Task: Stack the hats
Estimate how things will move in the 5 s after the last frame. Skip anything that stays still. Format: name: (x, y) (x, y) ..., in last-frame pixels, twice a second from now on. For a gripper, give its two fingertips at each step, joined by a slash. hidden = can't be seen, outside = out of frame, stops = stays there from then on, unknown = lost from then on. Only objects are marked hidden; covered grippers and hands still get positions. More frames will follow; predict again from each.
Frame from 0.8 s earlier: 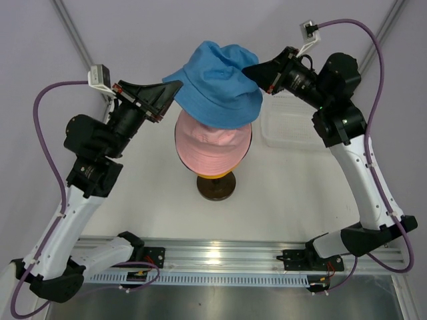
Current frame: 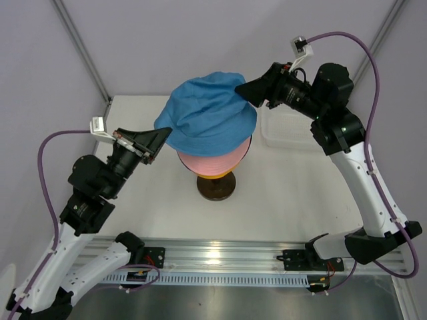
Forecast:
light blue bucket hat: (207, 115) (209, 115) (208, 114) (207, 113) (207, 113) (208, 114) (210, 116) (211, 121) (209, 123) (215, 111) (215, 108)
pink bucket hat: (213, 135) (213, 135) (213, 135) (213, 135) (213, 135) (213, 135) (213, 135) (212, 134) (209, 133) (213, 120) (212, 116)
dark wooden hat stand: (216, 175) (216, 175) (216, 175) (216, 175) (216, 175) (216, 175) (216, 175) (216, 175) (214, 171) (215, 166) (212, 165)
robot's left gripper: (170, 128)/(170, 128) (176, 130)/(176, 130) (177, 129)/(177, 129) (177, 129)/(177, 129) (177, 128)/(177, 128) (176, 127)/(176, 127) (172, 125)/(172, 125) (178, 132)/(178, 132) (181, 148)/(181, 148) (164, 145)/(176, 144) (152, 113)/(165, 108)
robot's right gripper: (238, 87)/(249, 85) (277, 98)/(285, 102) (254, 103)/(257, 110) (267, 96)/(269, 105) (249, 99)/(250, 107) (253, 102)/(253, 102) (261, 110)/(261, 110) (253, 121)/(253, 121) (245, 111)/(245, 111) (232, 91)/(232, 91) (218, 88)/(220, 88)

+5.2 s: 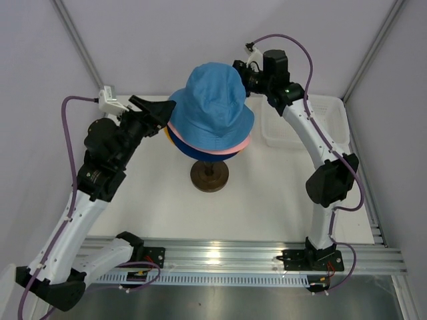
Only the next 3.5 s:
robot's left gripper: (163, 108)/(173, 101) (174, 105)/(180, 98) (178, 103)/(178, 103) (175, 109)/(175, 109) (173, 113)/(173, 113) (170, 118)/(170, 118) (159, 134)/(169, 127) (111, 148)/(135, 141)
robot's right gripper: (214, 90)/(222, 92) (260, 80)/(274, 86) (257, 105)/(265, 114) (248, 105)/(252, 110) (247, 107)/(247, 107) (241, 108)/(241, 108) (265, 97)/(275, 105) (289, 123)/(310, 130)

